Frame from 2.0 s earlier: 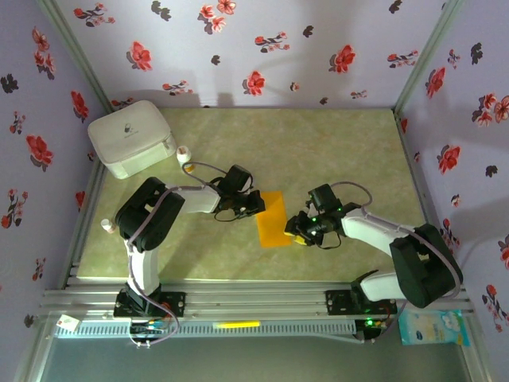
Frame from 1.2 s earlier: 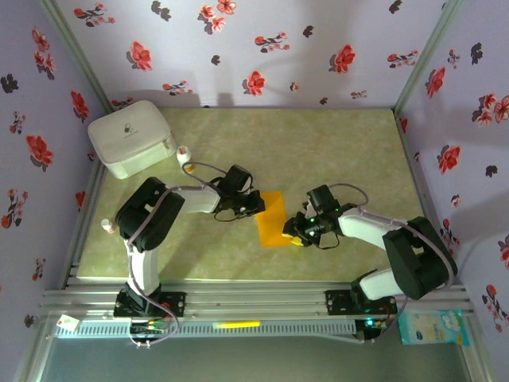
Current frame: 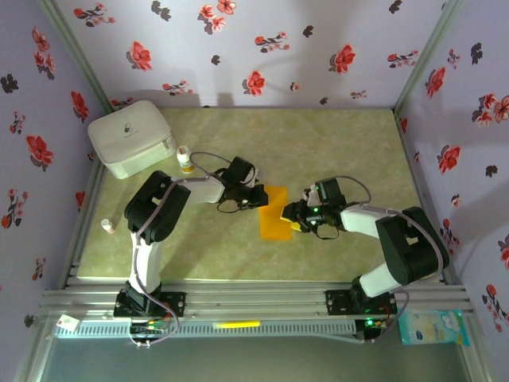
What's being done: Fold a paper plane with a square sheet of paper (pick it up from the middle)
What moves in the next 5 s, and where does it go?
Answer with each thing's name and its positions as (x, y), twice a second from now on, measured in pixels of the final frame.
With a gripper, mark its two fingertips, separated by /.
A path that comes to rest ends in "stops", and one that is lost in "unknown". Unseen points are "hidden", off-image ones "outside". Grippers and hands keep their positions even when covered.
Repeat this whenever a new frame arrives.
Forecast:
robot's left gripper: (267, 203)/(267, 203) (265, 203)/(270, 201) (265, 195)/(272, 194) (264, 211)/(270, 211) (271, 221)/(278, 227) (276, 230)/(284, 240) (276, 227)/(285, 239) (280, 228)/(283, 233) (281, 230)/(281, 230) (282, 223)/(282, 223) (281, 223)/(281, 223)
robot's right gripper: (282, 217)/(288, 223) (283, 217)/(286, 220) (282, 217)/(286, 221) (281, 218)/(283, 220) (281, 217)/(282, 218) (282, 217)/(282, 217) (282, 217)/(282, 217) (282, 217)/(282, 217) (282, 214)/(284, 217) (296, 208)/(301, 214) (294, 220)/(294, 220)

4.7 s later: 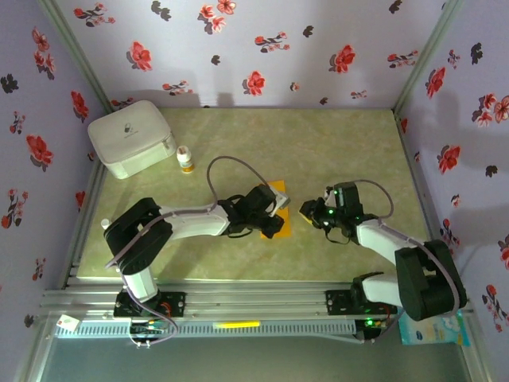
robot's left gripper: (281, 223)/(281, 223) (282, 223)/(282, 223) (280, 221)/(280, 221) (275, 215)/(275, 215) (276, 216)/(276, 216) (276, 216)/(276, 216) (276, 216)/(276, 216) (274, 216)/(274, 216) (271, 215)/(271, 215) (267, 216)/(267, 216) (266, 216)/(266, 216)
robot's right gripper: (300, 210)/(303, 214) (288, 229)/(288, 229) (291, 231)/(291, 231) (294, 230)/(294, 230) (287, 227)/(287, 227) stops

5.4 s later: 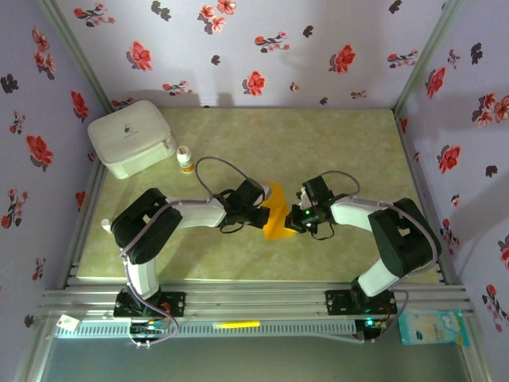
robot's right gripper: (286, 227)/(286, 227) (286, 228)/(286, 228) (286, 228)/(286, 228) (286, 228)/(286, 228) (286, 228)/(286, 228) (286, 228)/(286, 228) (286, 228)/(286, 228) (286, 228)/(286, 228) (286, 228)/(286, 228) (282, 217)/(283, 217) (275, 211)/(275, 211)

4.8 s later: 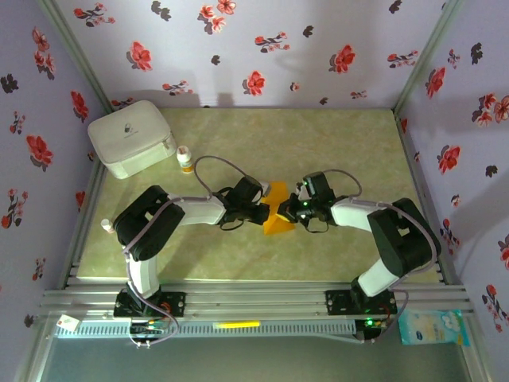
robot's left gripper: (266, 214)/(266, 214) (266, 214)/(266, 214) (266, 214)/(266, 214) (266, 214)/(266, 214) (266, 214)/(266, 214) (267, 214)/(267, 214) (267, 214)/(267, 214) (267, 214)/(267, 214) (262, 213)/(266, 214) (275, 214)/(275, 214) (279, 222)/(279, 222)
robot's right gripper: (277, 213)/(277, 213) (273, 211)/(273, 211) (275, 218)/(275, 218) (280, 210)/(280, 210) (285, 210)/(285, 210) (288, 207)/(288, 207) (286, 201)/(286, 201) (284, 213)/(284, 213) stops

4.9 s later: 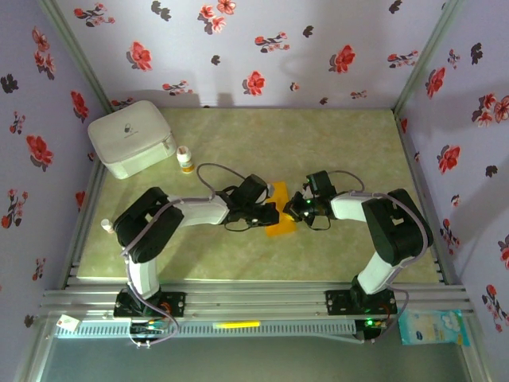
robot's left gripper: (279, 220)/(279, 220) (280, 224)/(280, 224) (279, 227)/(279, 227) (279, 229)/(279, 229) (275, 234)/(275, 234) (275, 234)/(275, 234) (281, 212)/(281, 212) (276, 222)/(276, 222) stops
robot's right gripper: (284, 213)/(285, 213) (284, 213)/(285, 213) (285, 213)/(285, 213) (285, 213)/(285, 213) (285, 213)/(285, 213) (285, 213)/(285, 213) (285, 213)/(285, 213) (285, 213)/(285, 213) (284, 211)/(284, 211) (284, 216)/(284, 216) (300, 202)/(300, 202)

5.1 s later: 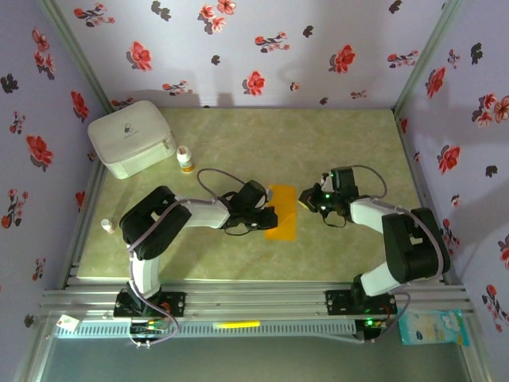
robot's left gripper: (277, 224)/(277, 224) (277, 224)/(277, 224) (277, 225)/(277, 225) (278, 225)/(278, 225) (283, 224)/(283, 224) (282, 227)/(282, 227) (275, 232)/(275, 232) (272, 235)/(272, 235) (274, 224)/(274, 224) (272, 228)/(273, 228) (273, 228)/(273, 228)
robot's right gripper: (298, 200)/(299, 200) (286, 216)/(286, 216) (296, 204)/(296, 204) (287, 216)/(287, 216) (287, 216)/(287, 216) (287, 216)/(287, 216) (287, 217)/(287, 217) (287, 217)/(287, 217) (287, 217)/(287, 217) (288, 217)/(288, 217) (284, 221)/(284, 221)

